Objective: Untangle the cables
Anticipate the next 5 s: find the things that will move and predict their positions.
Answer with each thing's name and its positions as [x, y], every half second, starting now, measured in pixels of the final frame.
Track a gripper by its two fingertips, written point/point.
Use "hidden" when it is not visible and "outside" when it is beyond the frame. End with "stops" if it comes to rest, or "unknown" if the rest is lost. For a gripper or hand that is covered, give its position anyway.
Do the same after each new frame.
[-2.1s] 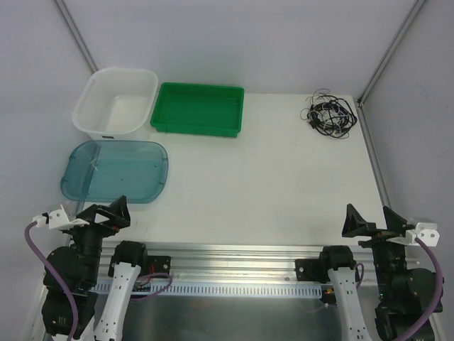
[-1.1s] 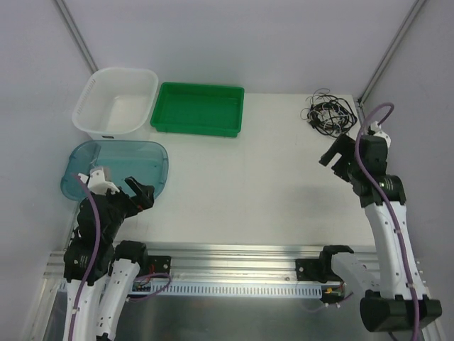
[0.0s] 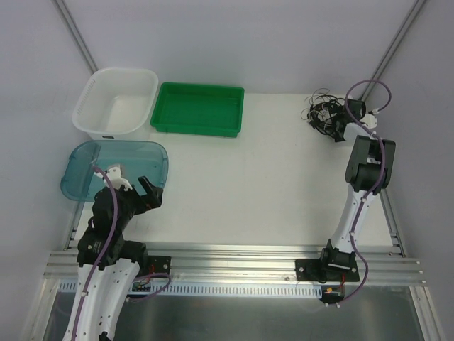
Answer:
flat black cable: [331, 116] [322, 120] [296, 156] [262, 192] [257, 199] [257, 199] [257, 199] [257, 199] [256, 199] [249, 190] [236, 184]
black USB cable: [332, 117] [323, 121] [297, 157] [264, 195] [261, 203] [261, 203] [261, 203] [261, 203] [261, 203] [263, 203] [270, 205]
coiled black cable: [331, 117] [321, 122] [295, 158] [263, 197] [262, 207] [262, 207] [262, 207] [262, 207] [262, 207] [262, 207] [269, 209]
thin brown wire: [321, 109] [313, 115] [285, 155] [249, 202] [243, 215] [243, 215] [243, 215] [243, 215] [243, 215] [245, 213] [254, 219]
thin white wire: [330, 119] [320, 121] [295, 159] [262, 200] [260, 209] [260, 209] [260, 209] [260, 209] [260, 209] [261, 208] [270, 209]
robot's left gripper: [137, 194]/[161, 188] [137, 194]/[161, 188] [144, 193]/[167, 190] [172, 186]/[190, 185] [206, 195]/[229, 196] [228, 191]/[244, 206] [234, 201]/[240, 211] [234, 197]/[243, 211] [238, 203]/[238, 204] [230, 165]/[231, 165] [193, 128]/[194, 129]
robot's right gripper: [333, 114]/[336, 133] [332, 126]/[332, 126] [312, 160]/[312, 160] [272, 194]/[272, 194] [283, 190]/[304, 193] [284, 196]/[304, 196] [282, 198]/[302, 198] [279, 200]/[298, 200] [278, 201]/[297, 201] [273, 205]/[291, 207] [294, 205]/[294, 205]

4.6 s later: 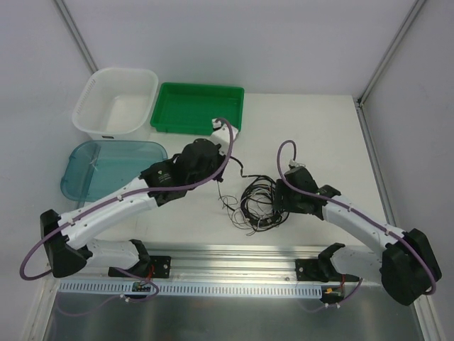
flat black cable: [245, 186] [234, 184] [224, 182] [217, 180] [215, 180] [212, 182] [220, 181] [225, 185] [222, 195] [220, 199] [216, 197]
black USB cable: [264, 203] [271, 206] [279, 208] [282, 209] [282, 207] stops
coiled black cable: [262, 207] [271, 209] [279, 211] [283, 212] stops
thin brown wire: [244, 214] [257, 220] [269, 226] [275, 229] stops
thin white wire: [262, 208] [272, 209] [282, 210] [287, 210] stops
robot's left gripper: [226, 160]/[227, 160] [184, 125]/[185, 125] [176, 138]/[177, 138] [175, 145]/[176, 145] [172, 148]/[173, 148] [172, 158]/[173, 158] [192, 177]/[195, 178] [203, 180]/[214, 180] [194, 188]/[216, 190] [197, 187]/[215, 177] [208, 182]/[208, 181]
robot's right gripper: [273, 206]/[290, 207] [301, 203]/[301, 203] [295, 187]/[314, 189] [250, 188]/[263, 181] [241, 195]/[246, 190] [245, 187]/[245, 187] [262, 129]/[262, 129] [237, 178]/[237, 178] [225, 184]/[225, 184] [222, 192]/[222, 192] [220, 193]/[220, 193]

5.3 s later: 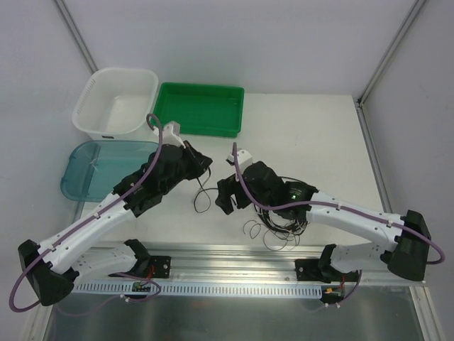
flat black cable: [210, 192] [208, 135] [204, 90] [195, 81] [200, 114] [197, 121] [195, 121] [195, 121] [195, 121] [197, 118] [204, 114]
robot's left gripper: [211, 159]/[211, 159] [216, 77]/[217, 78] [216, 10]/[217, 10] [197, 1]/[198, 1] [204, 79]/[208, 79] [191, 106]/[210, 98] [196, 142]/[205, 122] [195, 147]/[199, 132] [197, 146]/[198, 141] [197, 139]/[197, 139] [203, 88]/[204, 86]
robot's right gripper: [216, 201]/[234, 189] [251, 199]/[274, 185] [261, 202]/[285, 189] [259, 205]/[283, 192] [259, 208]/[283, 197] [260, 208]/[284, 197] [265, 210]/[288, 200] [267, 211]/[291, 201] [267, 212]/[291, 201] [268, 212]/[292, 202] [270, 212]/[294, 202]

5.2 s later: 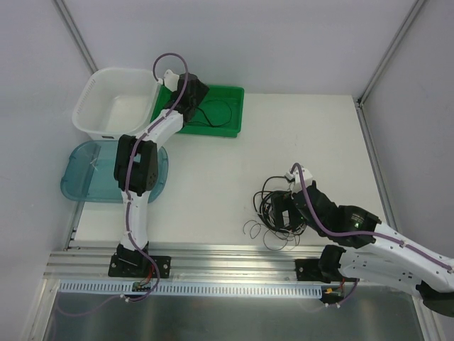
black USB cable: [281, 204] [281, 204] [280, 203] [270, 201] [241, 203] [238, 203] [235, 202] [233, 200] [228, 186] [220, 161] [214, 161]
coiled black cable: [283, 212] [283, 212] [282, 212] [271, 210] [245, 214] [245, 214] [245, 214] [244, 214] [252, 209] [271, 202] [270, 205]
thin brown wire: [275, 229] [275, 229] [274, 229] [267, 228] [250, 227] [250, 227] [250, 227] [249, 228] [254, 227] [268, 225] [277, 225]
thin white wire: [287, 210] [287, 210] [286, 210] [277, 209] [252, 209] [252, 210] [252, 211] [250, 211] [256, 206] [270, 196] [267, 197]
robot's left gripper: [197, 97]/[205, 86] [193, 111]/[211, 98] [224, 179]/[245, 181] [210, 205]/[231, 206] [197, 204]/[220, 205] [197, 194]/[220, 193] [200, 201]/[213, 201] [207, 201]/[207, 201] [199, 178]/[200, 178] [171, 139]/[172, 139] [178, 143]/[179, 143]
robot's right gripper: [271, 212]/[295, 202] [275, 209]/[300, 202] [290, 210]/[315, 214] [285, 214]/[288, 214] [257, 202]/[268, 195] [256, 202]/[279, 195] [251, 206]/[275, 202] [249, 212]/[273, 210] [266, 213]/[270, 213] [302, 194]/[304, 195] [278, 189]/[299, 188]

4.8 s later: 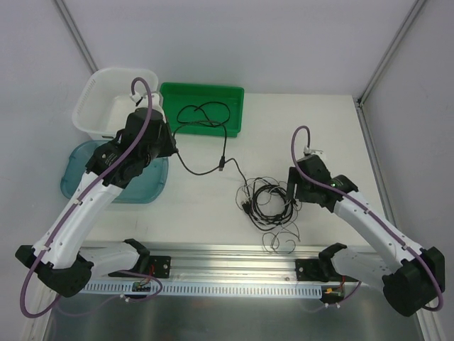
black USB cable: [214, 161] [214, 162] [216, 163] [223, 170] [240, 146] [249, 165] [243, 182] [242, 187] [236, 185] [225, 172] [217, 163]
coiled black cable: [271, 205] [269, 206] [269, 205] [268, 202] [268, 191] [270, 198] [269, 201] [264, 201] [263, 201] [254, 196] [249, 195]
thin white wire: [268, 197] [265, 198] [265, 196] [265, 193] [265, 183] [275, 199] [275, 201] [273, 201] [271, 201] [258, 195] [250, 193]
robot's left gripper: [173, 140]/[174, 140] [178, 140]/[178, 140] [176, 138]/[177, 138] [179, 153]/[179, 153] [188, 163]/[189, 163] [185, 171]/[207, 170] [210, 172]/[229, 178] [226, 174]/[243, 179] [230, 171]/[231, 171] [218, 132]/[218, 132] [215, 139]/[216, 140]
robot's right gripper: [290, 194]/[311, 196] [249, 182]/[265, 174] [225, 177]/[235, 170] [237, 154]/[237, 154] [282, 104]/[282, 104] [261, 143]/[261, 143] [234, 154]/[234, 154] [226, 154]/[226, 154] [226, 160]/[241, 152] [256, 176]/[278, 165] [227, 198]/[242, 188]

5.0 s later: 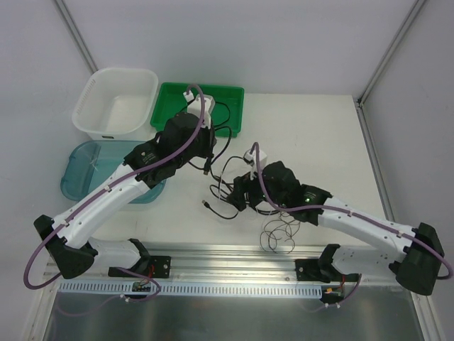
black USB cable: [217, 163] [211, 166] [204, 170] [201, 149] [205, 84] [193, 67] [194, 93] [197, 104] stops
coiled black cable: [249, 195] [253, 194] [271, 190] [268, 193] stops
thin white wire: [250, 193] [256, 194] [272, 192] [268, 192] stops
robot's left gripper: [215, 139]/[216, 140] [205, 143]/[206, 144] [177, 152]/[178, 152] [193, 121]/[193, 121] [190, 49]/[191, 49] [180, 46]/[181, 45] [186, 93]/[186, 93] [184, 99]/[200, 98] [183, 105]/[204, 106] [174, 111]/[195, 114] [174, 102]/[196, 111]
robot's right gripper: [227, 198]/[242, 188] [229, 194]/[229, 194] [297, 171]/[297, 171] [277, 189]/[299, 187] [284, 195]/[307, 192] [286, 197]/[309, 194] [284, 202]/[307, 199] [283, 201]/[306, 199] [282, 202]/[305, 199] [271, 194]/[292, 190] [246, 163]/[265, 158]

